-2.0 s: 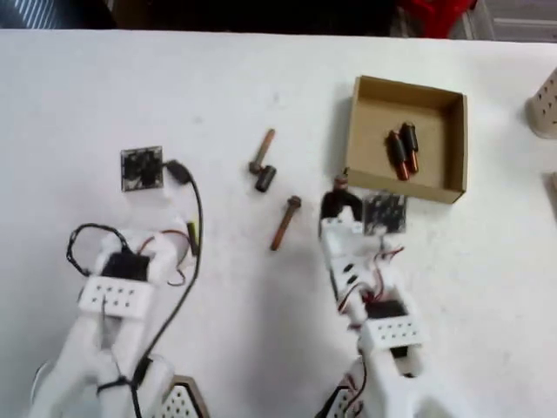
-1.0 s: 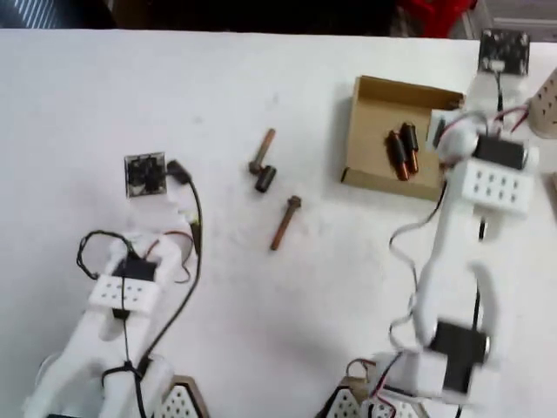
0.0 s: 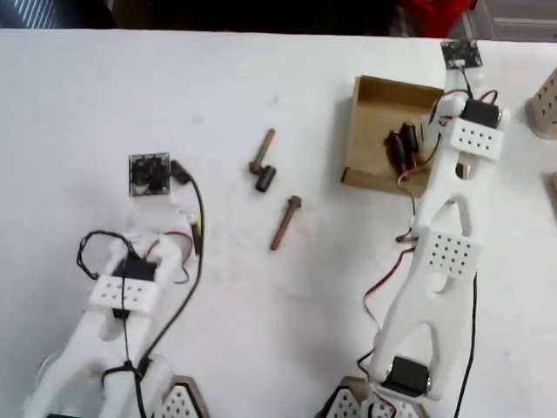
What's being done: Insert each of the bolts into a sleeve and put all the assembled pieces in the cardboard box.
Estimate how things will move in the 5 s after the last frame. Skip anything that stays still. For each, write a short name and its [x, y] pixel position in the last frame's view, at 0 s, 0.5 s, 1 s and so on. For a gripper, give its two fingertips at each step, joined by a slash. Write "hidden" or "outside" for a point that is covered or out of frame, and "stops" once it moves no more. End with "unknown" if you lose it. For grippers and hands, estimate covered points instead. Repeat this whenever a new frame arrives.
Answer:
black sleeve: [265, 179] [265, 179] [265, 179] [265, 179] [265, 179] [265, 179] [268, 180] [271, 184] [278, 193] [287, 199] hidden
left gripper: [178, 212]/[185, 212] [178, 212]/[185, 212] [170, 217]/[177, 217] [162, 222]/[169, 222] [155, 230]/[162, 230] [150, 240]/[157, 240] [146, 246]/[153, 246] stops
right gripper: [438, 142]/[453, 141] [433, 146]/[453, 144] [393, 153]/[414, 150] [354, 161]/[375, 157] [317, 168]/[339, 164] [280, 176]/[303, 171] [260, 182]/[282, 177] [264, 187]/[281, 183] [270, 194]/[286, 191] [286, 202]/[303, 198] [309, 210]/[325, 207]

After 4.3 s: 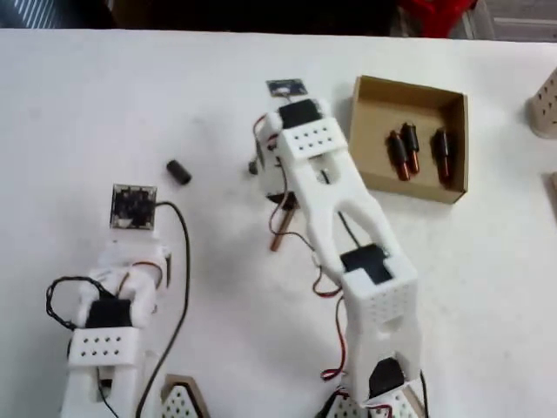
black sleeve: [287, 199] hidden hidden hidden [343, 197] [322, 195] [326, 206] [378, 203] [388, 202] stops
left gripper: [147, 246]/[154, 246] [150, 245]/[157, 245] [152, 244]/[159, 244] [155, 240]/[162, 240] [159, 229]/[166, 229] [166, 222]/[173, 222] [216, 192]/[224, 192] [278, 201]/[288, 204] [289, 205]/[299, 209] [287, 208]/[298, 213] [284, 211]/[296, 216]
right gripper: [278, 199]/[294, 194] [300, 207]/[316, 203] [322, 215]/[338, 212] [339, 218]/[356, 216] [334, 200]/[352, 199] [312, 196]/[331, 192] [317, 206]/[335, 202] [368, 201]/[387, 201] [379, 200]/[398, 200] stops

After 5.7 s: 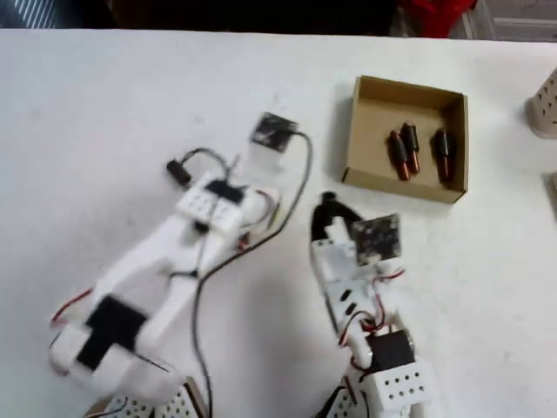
black sleeve: [328, 207] [270, 214] [265, 215] [273, 211] stops
rusty bolt: [250, 228] hidden [197, 151] [195, 137] [230, 157] [245, 160] [260, 163] [269, 165] [267, 174] [267, 186] [271, 199]
left gripper: [252, 212]/[263, 217] [202, 159]/[213, 159] [193, 139]/[206, 138] [188, 127]/[204, 126] [222, 149]/[240, 150] [238, 152]/[255, 153] [253, 154]/[270, 156] [262, 156]/[279, 158] [260, 164]/[277, 166] [258, 174]/[282, 177] [256, 186]/[299, 194]
right gripper: [319, 208]/[337, 204] [260, 218]/[278, 209] [255, 218]/[273, 209] [263, 214]/[281, 206] stops

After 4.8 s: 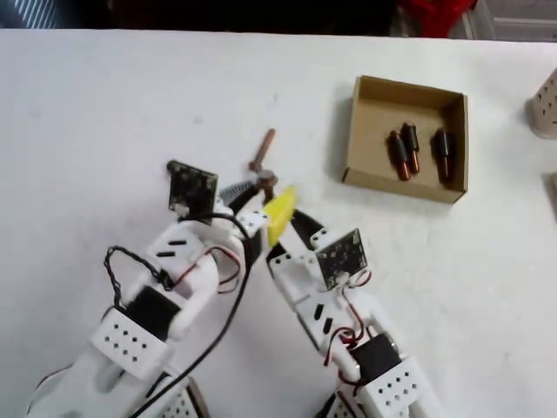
black sleeve: [271, 214] [278, 213] [290, 209] [300, 207] [332, 199] [372, 193] hidden hidden hidden hidden hidden
rusty bolt: [268, 196] [277, 205] [290, 207] [300, 204] [333, 196] [372, 191] hidden hidden hidden hidden hidden
left gripper: [257, 182]/[293, 186] [254, 193]/[310, 209] [244, 201]/[306, 223] [195, 177]/[221, 183] [169, 198]/[178, 196] [163, 225]/[171, 223] [163, 233]/[170, 233] [165, 238]/[172, 238] stops
right gripper: [262, 218]/[281, 210] [269, 215]/[288, 207] [281, 209]/[300, 202] [290, 205]/[310, 199] [323, 197]/[342, 192] [362, 190]/[382, 188] [393, 171]/[412, 170] [422, 143]/[440, 143] [430, 135]/[446, 135] [419, 145]/[435, 144] [417, 148]/[436, 145]

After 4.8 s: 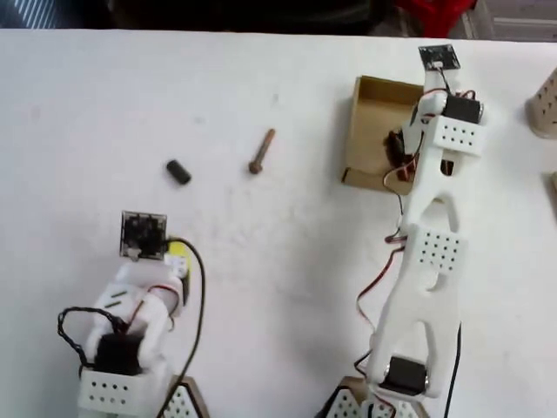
left gripper: [168, 242]/[175, 242] [161, 236]/[168, 236] [153, 232]/[160, 232] [144, 234]/[151, 234] [117, 232]/[125, 231] [45, 237]/[52, 233] [19, 254]/[25, 249] [19, 273]/[24, 268] stops
right gripper: [417, 148]/[433, 145] [417, 148]/[439, 145] [424, 151]/[446, 149] [393, 168]/[415, 166] [322, 202]/[343, 194] [258, 219]/[277, 206] [204, 193]/[222, 180] [173, 180]/[192, 166] [175, 182]/[192, 168] [184, 184]/[197, 174] [215, 177]/[229, 169]

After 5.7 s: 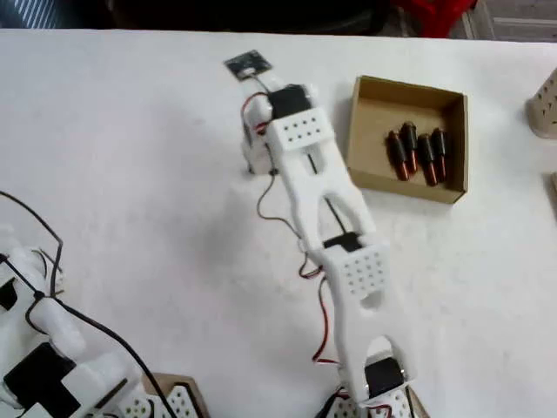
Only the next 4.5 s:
black sleeve: hidden [338, 211] [350, 252] [351, 252] [350, 253] [351, 253] [352, 252] hidden hidden hidden
left gripper: [28, 267]/[33, 262] [29, 266]/[34, 260] [29, 266]/[34, 260] [29, 266]/[34, 260] [29, 266]/[34, 260] [29, 266]/[34, 260] [29, 266]/[34, 260] [75, 241]/[81, 237] [151, 200]/[160, 199] [212, 167]/[224, 168]
right gripper: [262, 168]/[277, 162] [329, 210]/[345, 205] [342, 251]/[357, 246] [342, 251]/[358, 247] [341, 251]/[357, 247] [342, 252]/[358, 248] [343, 252]/[359, 248] [350, 259]/[366, 255] [361, 272]/[377, 269] [369, 282]/[386, 280]

